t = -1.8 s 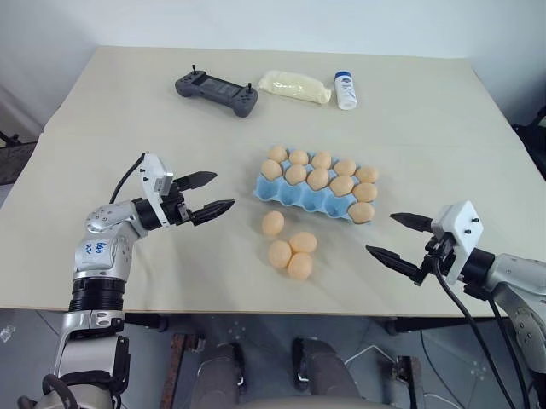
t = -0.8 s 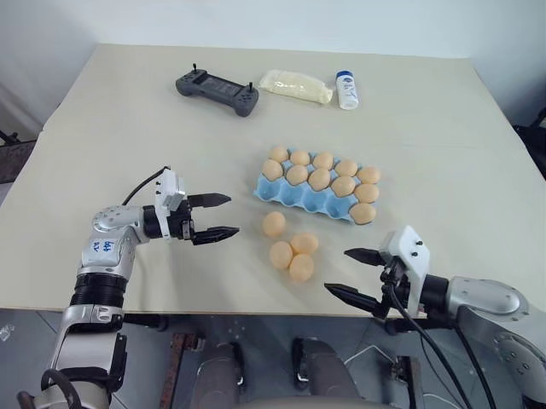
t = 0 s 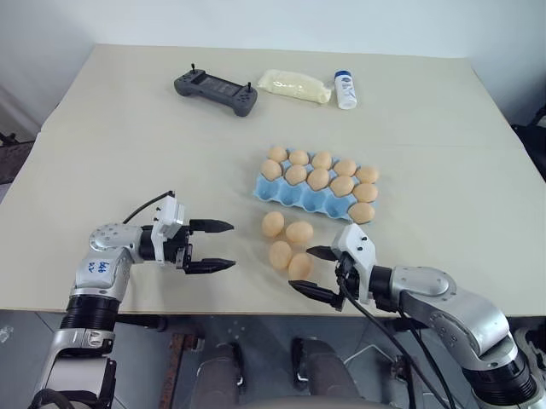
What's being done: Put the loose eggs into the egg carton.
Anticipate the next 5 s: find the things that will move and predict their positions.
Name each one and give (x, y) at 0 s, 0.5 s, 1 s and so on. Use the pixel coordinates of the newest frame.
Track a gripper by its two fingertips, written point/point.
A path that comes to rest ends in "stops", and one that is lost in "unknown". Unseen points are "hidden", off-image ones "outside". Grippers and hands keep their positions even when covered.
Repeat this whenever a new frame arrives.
brown egg: (300, 267) (301, 266) (302, 265) (316, 254) (337, 215) (340, 200) (338, 203) stops
brown egg: (299, 232) (299, 231) (299, 234) (300, 240) (302, 246) (302, 244) (303, 244) (303, 244) (303, 244) (303, 244) (305, 235)
left gripper: (235, 227)/(236, 262) (229, 226)/(231, 264) (224, 225)/(227, 264) (222, 222)/(226, 261) (225, 218)/(229, 257) (225, 216)/(230, 255) (225, 214)/(231, 253) (225, 212)/(231, 249) (222, 211)/(230, 249) (219, 212)/(228, 250) (216, 212)/(226, 249)
right gripper: (306, 251)/(288, 281) (306, 251)/(289, 279) (306, 252)/(290, 276) (320, 241)/(302, 264) (342, 203)/(322, 223) (341, 186)/(320, 209) (353, 184)/(330, 212) (384, 234)/(365, 268) (351, 234)/(339, 272) (317, 227)/(309, 264) (307, 218)/(300, 250)

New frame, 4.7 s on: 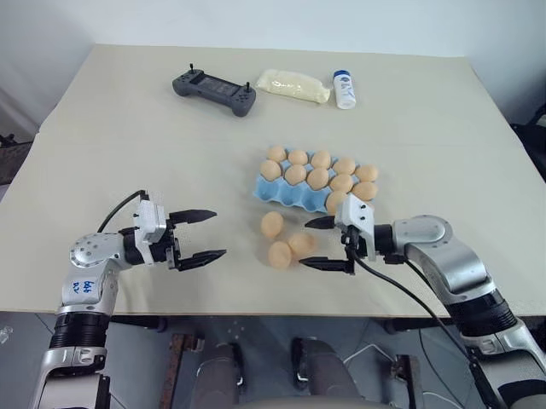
brown egg: (303, 244) (307, 229) (311, 215) (311, 185) (306, 197) (306, 197) (306, 197) (308, 198) (309, 198) (311, 198) (314, 198)
left gripper: (218, 213)/(227, 251) (216, 211)/(226, 249) (214, 209)/(225, 247) (216, 202)/(227, 240) (217, 202)/(229, 240) (216, 206)/(229, 242) (212, 204)/(230, 242) (238, 202)/(267, 237) (268, 216)/(300, 249) (286, 233)/(318, 264) (278, 238)/(312, 262)
right gripper: (305, 225)/(299, 261) (308, 214)/(300, 243) (312, 202)/(302, 225) (313, 170)/(300, 192) (320, 181)/(305, 212) (347, 201)/(335, 238) (359, 216)/(352, 256) (353, 213)/(349, 253) (350, 215)/(349, 255) (351, 219)/(351, 259) (352, 220)/(351, 259)

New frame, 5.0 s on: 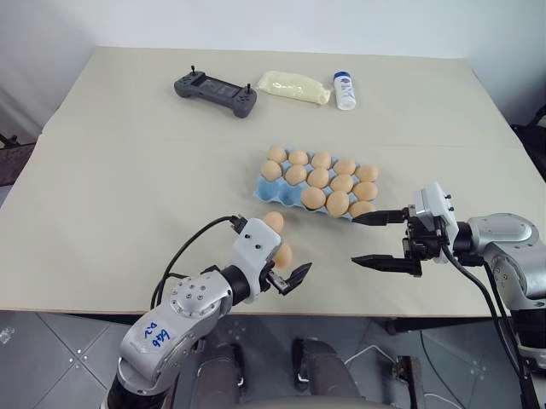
brown egg: (281, 255) (282, 255) (284, 258) (284, 259) (294, 228) (293, 193) (292, 189) (290, 193) stops
left gripper: (278, 238)/(312, 262) (272, 240)/(308, 263) (273, 247)/(309, 272) (275, 249)/(299, 265) (287, 218)/(309, 231) (287, 182)/(308, 194) (284, 172)/(313, 188) (276, 177)/(308, 196) (249, 201)/(277, 227) (244, 217)/(270, 246) (269, 211)/(293, 234)
right gripper: (352, 220)/(351, 259) (352, 222)/(352, 262) (354, 222)/(351, 259) (354, 220)/(351, 258) (355, 218)/(350, 255) (356, 215)/(350, 253) (358, 215)/(351, 253) (359, 215)/(352, 254) (358, 212)/(353, 251) stops

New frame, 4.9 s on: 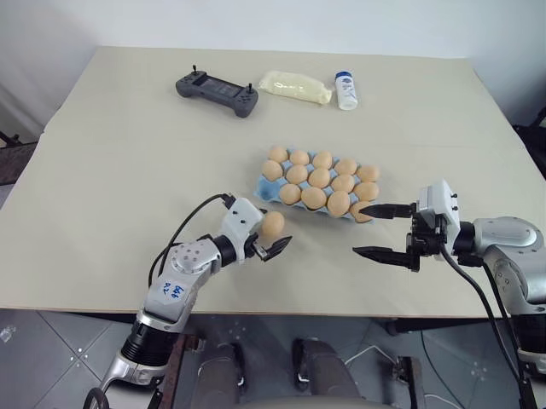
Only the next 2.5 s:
brown egg: (273, 223) (279, 228) (264, 184) (264, 175) (267, 185) (264, 189)
left gripper: (267, 210)/(293, 236) (277, 215)/(295, 228) (260, 171)/(281, 181) (261, 164)/(282, 173) (267, 168)/(291, 186) (263, 193)/(287, 219)

